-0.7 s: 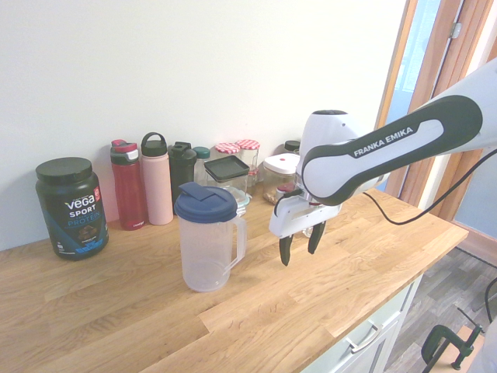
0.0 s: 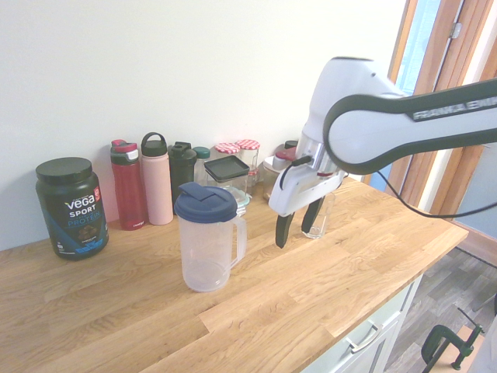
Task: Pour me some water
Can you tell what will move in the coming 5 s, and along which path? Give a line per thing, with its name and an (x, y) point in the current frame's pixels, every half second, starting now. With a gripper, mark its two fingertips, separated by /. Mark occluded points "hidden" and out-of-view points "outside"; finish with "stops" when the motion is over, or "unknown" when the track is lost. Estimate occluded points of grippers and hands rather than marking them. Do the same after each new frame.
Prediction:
clear pitcher with blue lid: (209, 237) (209, 237) (209, 237) (209, 236) (208, 235) (223, 235) (280, 231) (352, 216) (361, 201) (370, 187) (374, 180)
robot gripper: (280, 248)/(305, 232) (252, 250)/(276, 232) (228, 251)/(251, 232) (228, 248)/(244, 234) (229, 245)/(238, 237) (246, 243)/(251, 238) (307, 237)/(311, 233) (381, 217)/(383, 214) (388, 197)/(389, 194) (396, 177)/(395, 174) (397, 166)/(395, 163)

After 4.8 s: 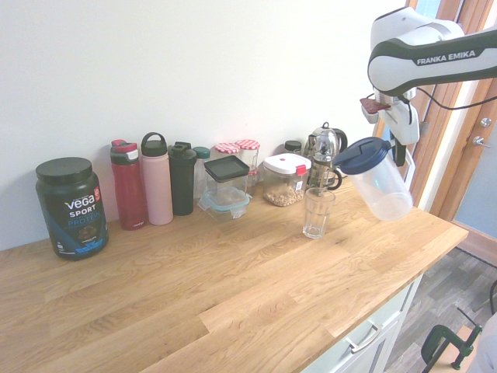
clear pitcher with blue lid: (376, 179) (371, 181) (367, 183) (363, 185) (363, 181) (377, 185) (364, 208) (303, 221) (228, 231) (205, 236) (202, 238)
robot gripper: (400, 166)/(398, 162) (393, 167)/(391, 164) (386, 168)/(384, 165) (379, 169)/(377, 166) (382, 166)/(380, 163) (401, 174)/(399, 171) (391, 204)/(392, 200) (325, 226)/(329, 223) (243, 243)/(251, 240) (218, 250)/(228, 247) (215, 253)/(225, 249)

